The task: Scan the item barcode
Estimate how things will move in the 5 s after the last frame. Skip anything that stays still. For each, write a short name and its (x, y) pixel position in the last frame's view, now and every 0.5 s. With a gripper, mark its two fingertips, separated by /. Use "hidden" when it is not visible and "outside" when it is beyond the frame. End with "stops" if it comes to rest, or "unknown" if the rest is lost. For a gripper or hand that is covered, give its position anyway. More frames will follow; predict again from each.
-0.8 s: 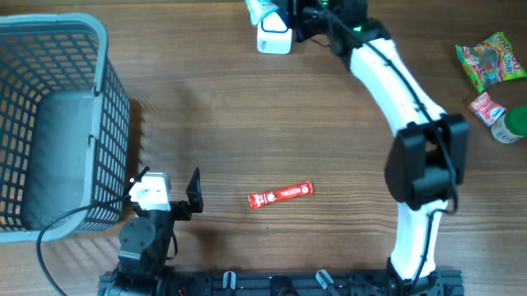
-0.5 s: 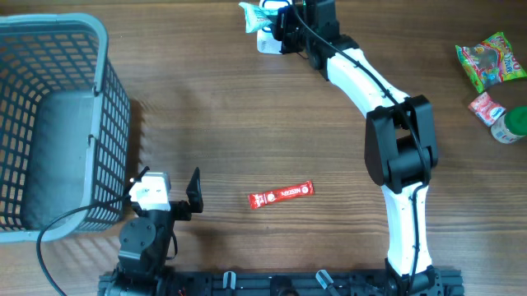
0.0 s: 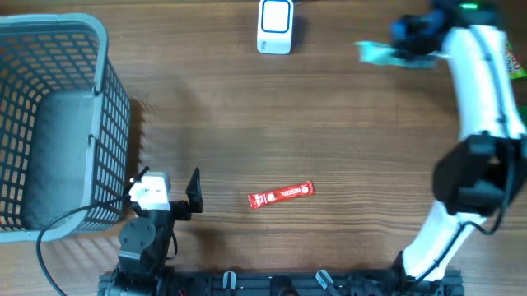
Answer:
teal packet: (385, 54) (418, 86) (431, 99) stops
red Nescafe stick sachet: (281, 195) (281, 195) (281, 195) (281, 195) (281, 195) (281, 195) (287, 192) (279, 175) (263, 147) (252, 115) (260, 93)
robot's right gripper: (395, 52)/(395, 53) (443, 76)/(449, 99) (325, 136)/(369, 141) (274, 188)/(301, 162) (281, 185)/(294, 149) (273, 208)/(281, 176) (276, 184)/(276, 183) (280, 181)/(280, 181) (244, 136)/(245, 136) (255, 112)/(255, 113) (276, 120)/(276, 120)

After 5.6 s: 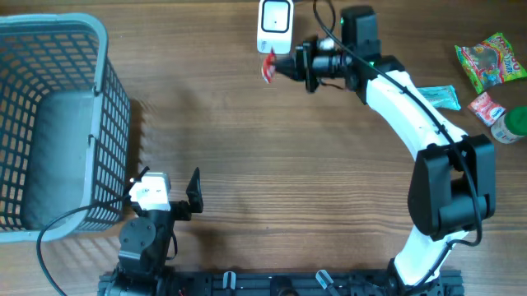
red Nescafe stick sachet: (269, 66) (264, 50) (265, 35) (355, 62) (436, 151) (452, 169) stops
robot's left gripper: (150, 167)/(194, 169) (150, 167)/(194, 169) (150, 167)/(194, 169) (150, 167)/(194, 169) (150, 167)/(194, 169) (150, 167)/(194, 169) (150, 167)/(194, 168) (150, 167)/(194, 169) (150, 167)/(194, 169) (150, 167)/(194, 169) (141, 156)/(185, 157)
robot's right gripper: (269, 62)/(269, 62) (270, 19)/(270, 19) (262, 28)/(262, 28) (407, 70)/(407, 71) (483, 132)/(504, 164) (498, 103)/outside (520, 136)/outside (402, 151)/(461, 138) (376, 152)/(419, 149) stops

